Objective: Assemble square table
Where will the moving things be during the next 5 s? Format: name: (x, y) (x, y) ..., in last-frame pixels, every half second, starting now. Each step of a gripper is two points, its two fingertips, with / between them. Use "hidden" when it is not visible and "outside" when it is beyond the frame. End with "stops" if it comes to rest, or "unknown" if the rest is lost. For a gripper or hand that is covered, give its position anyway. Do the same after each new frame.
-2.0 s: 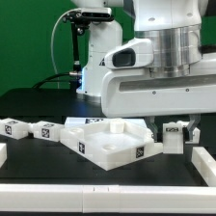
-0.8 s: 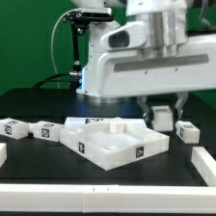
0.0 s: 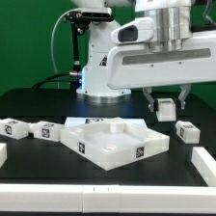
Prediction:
white table leg: (166, 110) (162, 104) (159, 110) (157, 112) (160, 116) (162, 123) (161, 127) (160, 128) stops
gripper: (158, 111)/(175, 109) (155, 105)/(170, 104) (153, 109)/(167, 108) (152, 113)/(166, 112) (152, 117)/(166, 116) (158, 123)/(171, 122) (156, 130)/(168, 130) (151, 129)/(173, 128) (139, 109)/(169, 106) (124, 113)/(155, 108) (106, 126)/(135, 120)

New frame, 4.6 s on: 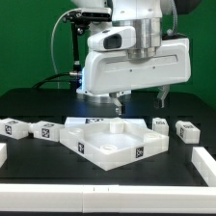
white square tabletop: (113, 142) (113, 142) (113, 142) (113, 142) (114, 143) (115, 144) (129, 144) (142, 145) (143, 157) (151, 164) (160, 166)
gripper: (124, 113)/(155, 108) (93, 131)/(122, 125) (85, 137)/(115, 131) (67, 151)/(97, 144) (69, 154)/(91, 148) (79, 151)/(82, 151) (84, 150)/(86, 149) (94, 143)/(96, 142) (90, 152)/(93, 152) (98, 167)/(101, 167) (107, 170)/(110, 170)

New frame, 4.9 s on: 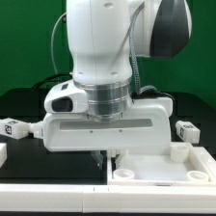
gripper: (106, 170)/(109, 170) (106, 171)/(109, 171) (94, 167)/(124, 166) (112, 136)/(150, 135) (133, 133)/(170, 133) (151, 123)/(186, 124) (174, 115)/(207, 116) (190, 123)/outside (189, 124)/outside (185, 125)/(214, 125) (180, 127)/(210, 130)

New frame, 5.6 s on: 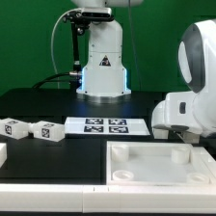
white table leg: (188, 132) (190, 132) (195, 92) (198, 99) (201, 106) (198, 116) (197, 124) (202, 138) (201, 151) (203, 155) (203, 155)
gripper: (180, 132)/(206, 135) (186, 132)/(199, 134) (188, 98)/(202, 99) (199, 97)/(214, 97) (200, 91)/outside (189, 108)/(206, 106) (189, 113)/(208, 111) (192, 121)/(211, 120) (192, 139)/(210, 137) (195, 145)/(213, 143) (192, 144)/(212, 142)

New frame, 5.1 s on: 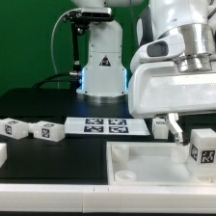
gripper: (190, 144)/(214, 142) (192, 146)/outside (182, 148)/outside (191, 146)/(211, 144) (192, 146)/(212, 148) (206, 146)/outside (194, 146)/outside (186, 149)/outside (193, 149)/outside (196, 149)/(214, 152) (200, 149)/(213, 154)

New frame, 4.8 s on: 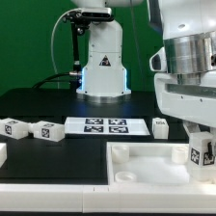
gripper: (200, 149)/(213, 154) (193, 145)/outside (187, 146)/outside (194, 148)/outside (196, 147)/outside (203, 145)/outside (191, 144)/outside (184, 147)/outside (190, 149)/outside (195, 149)/outside (202, 146)/(214, 152)

